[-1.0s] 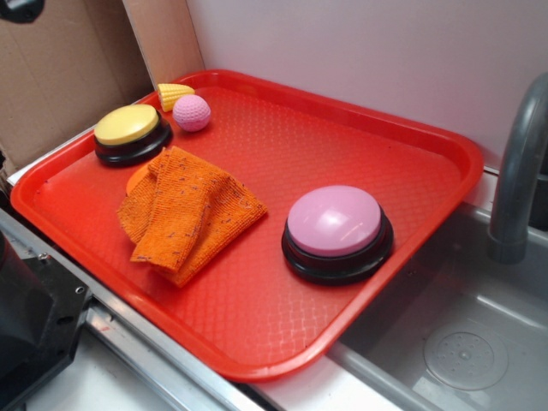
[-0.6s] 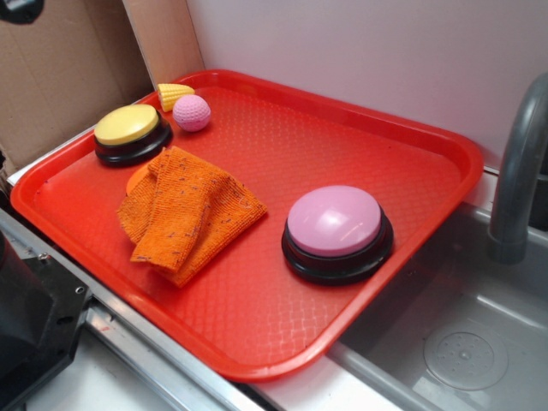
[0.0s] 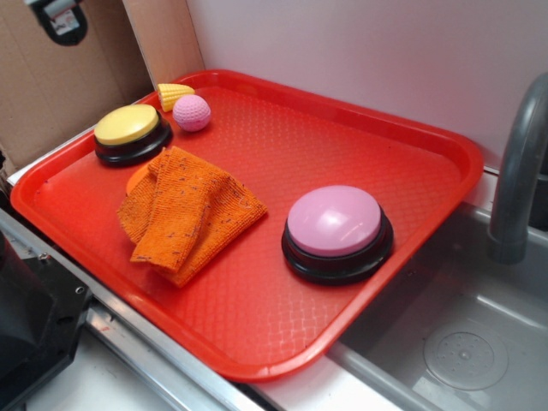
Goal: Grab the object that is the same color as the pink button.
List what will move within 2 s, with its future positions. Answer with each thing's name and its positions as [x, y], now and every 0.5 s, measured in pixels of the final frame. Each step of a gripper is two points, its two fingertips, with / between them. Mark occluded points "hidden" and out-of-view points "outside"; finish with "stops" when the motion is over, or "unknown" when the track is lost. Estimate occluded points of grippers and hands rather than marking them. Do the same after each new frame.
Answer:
robot's right gripper: [60, 10]/[80, 34] [114, 30]/[128, 58] [163, 71]/[176, 101] [183, 98]/[194, 127] [192, 112]/[201, 137]

